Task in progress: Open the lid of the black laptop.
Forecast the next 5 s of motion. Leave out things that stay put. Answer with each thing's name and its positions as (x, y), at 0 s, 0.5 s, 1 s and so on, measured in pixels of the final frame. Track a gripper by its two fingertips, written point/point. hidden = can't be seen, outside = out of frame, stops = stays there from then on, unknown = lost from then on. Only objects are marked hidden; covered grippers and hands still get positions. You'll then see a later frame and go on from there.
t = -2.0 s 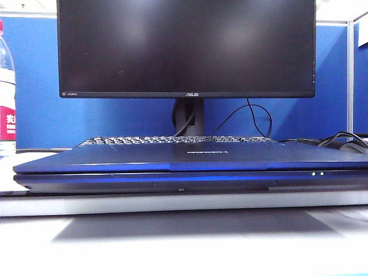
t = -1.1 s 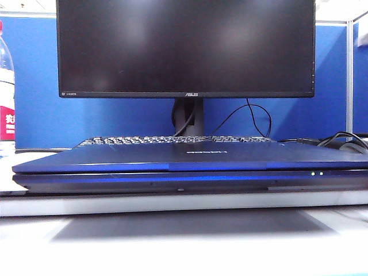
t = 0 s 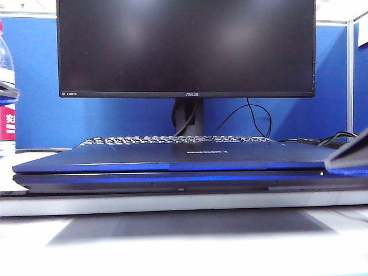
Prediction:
left gripper: (16, 98)/(18, 93) (17, 99)/(18, 93) (21, 134)/(23, 128) (25, 170)/(28, 164) (22, 173)/(25, 167) (26, 161)/(29, 155) (43, 129)/(46, 122) outside (103, 178)/(113, 170) (116, 170)/(121, 163) (132, 197)/(136, 191)
right gripper: (328, 170)/(325, 163) (340, 167)/(337, 161) (341, 167)/(339, 161) (342, 167)/(340, 161) (343, 169)/(341, 163) stops

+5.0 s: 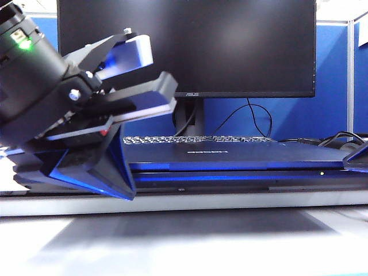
left gripper: (131, 199)/(135, 193) (140, 172)/(144, 166) (128, 171)/(132, 166) (118, 176)/(123, 171) (115, 178)/(119, 172) (111, 180)/(116, 174) (110, 182)/(114, 176) (102, 187)/(106, 181) (98, 188)/(103, 182) (98, 187)/(103, 181) (105, 177)/(109, 171)
right gripper: (345, 168)/(343, 162) (345, 168)/(343, 162) (345, 168)/(343, 162) (346, 169)/(343, 163) (349, 177)/(346, 171) (352, 185)/(349, 179) (351, 182)/(348, 176) (347, 176)/(345, 170) (347, 175)/(345, 169) (348, 175)/(346, 169) (349, 173)/(347, 167)

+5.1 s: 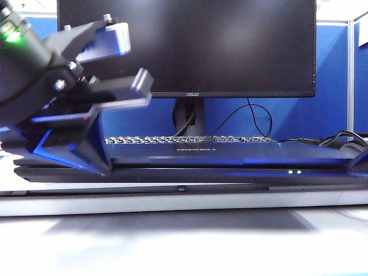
black laptop: (194, 163) (194, 161) (195, 152) (197, 139) (197, 122) (195, 109) (195, 102) (195, 100) (195, 101) (195, 103) (195, 105)
left gripper: (106, 175)/(111, 169) (110, 168)/(114, 162) (114, 156)/(119, 151) (119, 136)/(124, 131) (125, 105)/(130, 100) (124, 76)/(128, 71) (116, 57)/(121, 52) (115, 26)/(119, 22) (110, 15)/(114, 11) (115, 5)/(119, 2) outside
right gripper: (350, 173)/(347, 167) (348, 163)/(346, 157) (352, 146)/(349, 140) (350, 127)/(348, 121) (333, 108)/(330, 103) (298, 75)/(294, 69) (274, 53)/(271, 48) (267, 27)/(265, 23) (259, 18)/(256, 14) (250, 18)/(247, 14) (251, 24)/(249, 20)

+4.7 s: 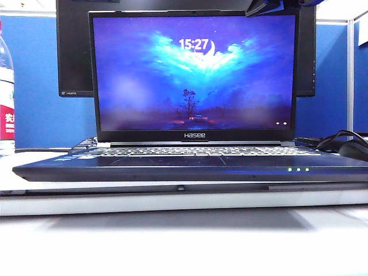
black laptop: (195, 103) (195, 106) (195, 109) stops
left gripper: (116, 2)/(120, 0) outside (115, 6)/(118, 3) (118, 15)/(121, 11) (116, 28)/(120, 24) outside outside outside outside outside outside
right gripper: (248, 17)/(246, 13) (253, 28)/(251, 24) (254, 31)/(252, 27) (251, 34)/(249, 31) (260, 18)/(258, 14) outside outside outside outside outside outside

